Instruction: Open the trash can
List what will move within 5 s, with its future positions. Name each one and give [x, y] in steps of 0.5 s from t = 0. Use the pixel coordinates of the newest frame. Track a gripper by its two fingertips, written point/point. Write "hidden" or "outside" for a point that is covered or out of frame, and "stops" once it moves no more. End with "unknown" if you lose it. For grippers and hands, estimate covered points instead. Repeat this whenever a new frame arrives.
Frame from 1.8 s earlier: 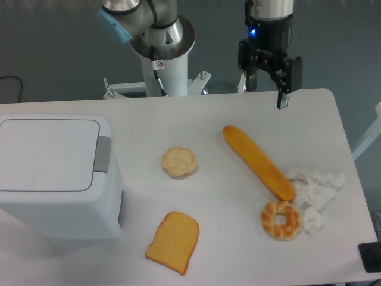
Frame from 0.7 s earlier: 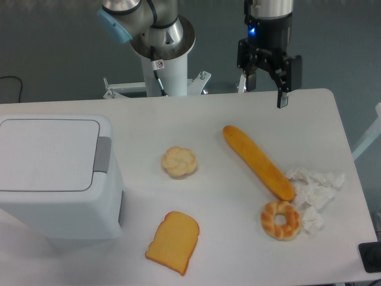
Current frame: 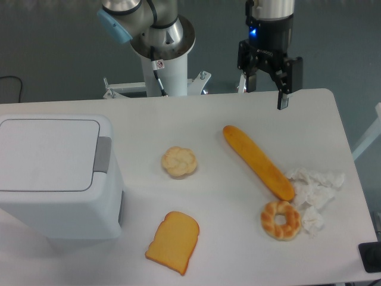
gripper: [281, 107]/[251, 92] [278, 108]/[248, 93] [274, 110]/[244, 94] [274, 108]/[244, 93] [265, 117]/[230, 102] [254, 125]/[216, 112] [237, 131]/[195, 121] [214, 144]/[170, 135] [196, 156]/[150, 152] [181, 158]/[134, 152] [165, 163]/[119, 154]

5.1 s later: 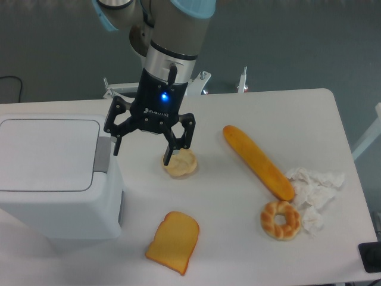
white trash can lid: [48, 155] [48, 155] [48, 155] [48, 155] [48, 155] [48, 155] [48, 155] [48, 155] [48, 155] [48, 155] [39, 149]
gripper: [164, 164]/[118, 155] [160, 165]/[115, 155] [160, 165]/[115, 156] [155, 167]/[111, 158] [153, 167]/[109, 157] [152, 167]/[109, 158] [151, 168]/[108, 158] stops

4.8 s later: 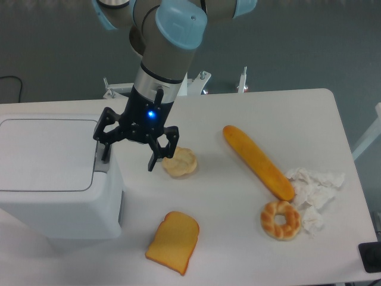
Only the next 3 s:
white trash can lid: [48, 155] [21, 138] [4, 135] [1, 142] stops
gripper: [148, 168]/[106, 158] [148, 169]/[106, 159] [148, 168]/[106, 159] [155, 166]/[111, 156] [166, 163]/[120, 149] [189, 155]/[149, 138] [216, 150]/[181, 135]

